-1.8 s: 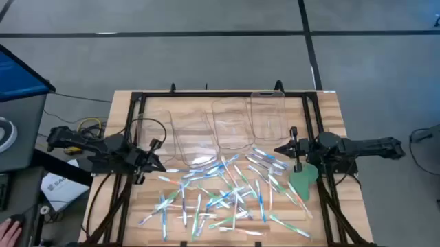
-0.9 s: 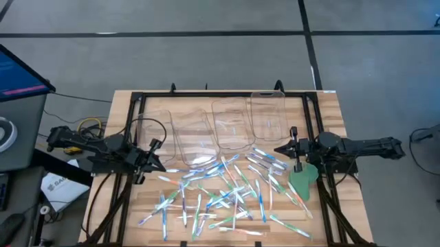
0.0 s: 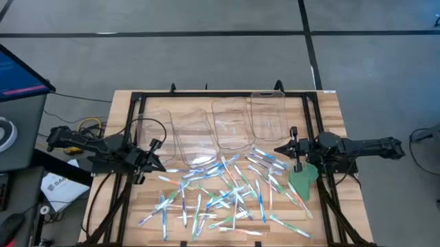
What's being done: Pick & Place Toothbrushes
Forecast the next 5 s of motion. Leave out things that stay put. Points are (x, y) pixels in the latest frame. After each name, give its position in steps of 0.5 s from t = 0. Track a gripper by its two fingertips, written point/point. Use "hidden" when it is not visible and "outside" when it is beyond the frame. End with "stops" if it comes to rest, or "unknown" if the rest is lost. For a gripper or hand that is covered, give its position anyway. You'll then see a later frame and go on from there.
robot's left gripper: (166, 172)/(166, 172) (166, 172)/(166, 172) (166, 172)/(166, 172) (165, 171)/(165, 171) (165, 171)/(165, 171) (165, 171)/(165, 171) (165, 170)/(165, 170) (172, 170)/(171, 172) (176, 166)/(172, 176) stops
robot's right gripper: (273, 150)/(273, 150) (273, 150)/(273, 150) (273, 150)/(273, 150) (274, 149)/(274, 149) (277, 146)/(277, 146) (289, 151)/(287, 141) (270, 154)/(270, 141) (241, 176)/(241, 164) (235, 190)/(233, 179) (232, 196)/(228, 186) (230, 198)/(227, 189)

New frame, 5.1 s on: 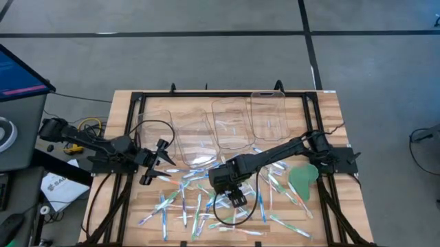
blue toothbrush: (224, 197) (224, 197) (224, 197) (224, 197) (225, 197) (225, 196) (225, 195) (228, 191) (233, 186) (244, 172) (256, 147)
robot's right gripper: (230, 198)/(227, 189) (232, 198)/(229, 189) (231, 196)/(228, 190) (231, 197)/(228, 192) (231, 199)/(228, 194) (230, 199)/(229, 195) (230, 196)/(230, 196) (230, 190)/(230, 190) (235, 182)/(235, 182) (250, 169)/(250, 169) (262, 148)/(262, 148)

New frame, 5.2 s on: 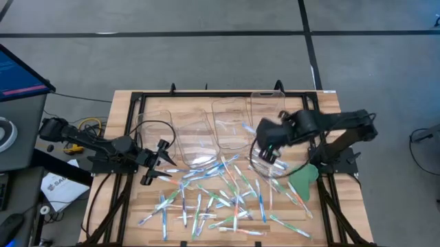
blue toothbrush: (260, 135) (276, 115) (273, 117) (265, 126) stops
robot's right gripper: (267, 135)/(267, 135) (279, 117)/(279, 117) (273, 116)/(273, 116) (270, 122)/(274, 118) (273, 128)/(277, 124) (276, 167)/(279, 161) (273, 176)/(276, 169) (267, 177)/(271, 170) (274, 184)/(278, 174) (277, 183)/(281, 175) (275, 180)/(276, 179)

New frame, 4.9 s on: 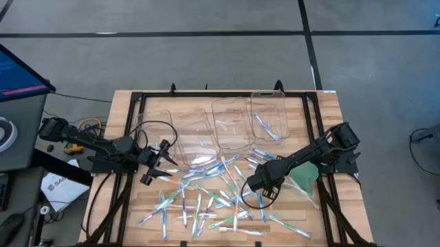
green toothbrush: (287, 184) (257, 173) (229, 165) (216, 163) (212, 164) (208, 162) (195, 139) (196, 132) (196, 135) (195, 142) (195, 146)
robot's left gripper: (178, 165)/(174, 175) (179, 153)/(176, 163) (188, 156)/(186, 167) (212, 158)/(210, 171) (216, 160)/(214, 170) (213, 159)/(213, 160) (197, 132)/(197, 133) (199, 125)/(199, 126) (201, 133)/(202, 134) (199, 131)/(203, 135) (204, 128)/(206, 134)
robot's right gripper: (277, 180)/(277, 179) (247, 169)/(248, 168) (211, 167)/(211, 166) (208, 165)/(208, 164) (203, 168)/(203, 166) (205, 167)/(205, 158) (244, 154)/(249, 143) (264, 149)/(271, 140) (263, 144)/(271, 134) stops

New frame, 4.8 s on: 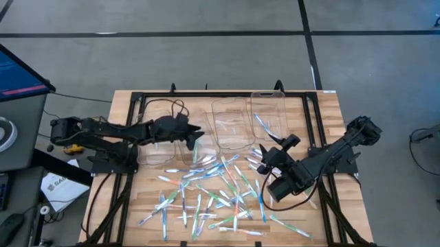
purple toothbrush: (184, 204) (184, 204) (184, 204) (184, 204) (184, 204) (184, 204) (184, 204) (184, 204) (183, 204) (184, 202) (181, 192)
robot's left gripper: (201, 128)/(204, 133) (202, 134)/(202, 141) (207, 171)/(205, 178) (204, 186)/(202, 192) (200, 180)/(197, 190) (190, 189)/(180, 199) (187, 196)/(176, 205) (186, 197)/(175, 204) (184, 196)/(176, 201) (180, 198)/(180, 198) (177, 185)/(176, 186)

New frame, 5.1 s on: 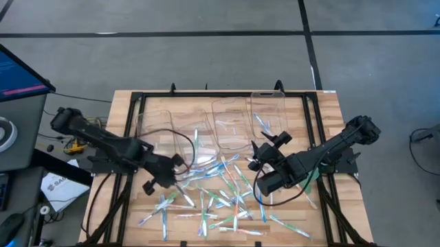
purple toothbrush: (179, 188) (163, 155) (158, 141) (160, 146) (161, 149) (161, 149) (161, 149) (160, 149) (159, 149) (158, 147) (158, 144)
robot's left gripper: (175, 183)/(175, 184) (169, 151)/(169, 152) (159, 137)/(160, 139) (152, 136)/(154, 139) (166, 141)/(168, 144) (181, 165)/(180, 172) (182, 171)/(181, 184) (171, 174)/(169, 187) (172, 175)/(169, 187) (171, 172)/(168, 185) (167, 159)/(166, 172)

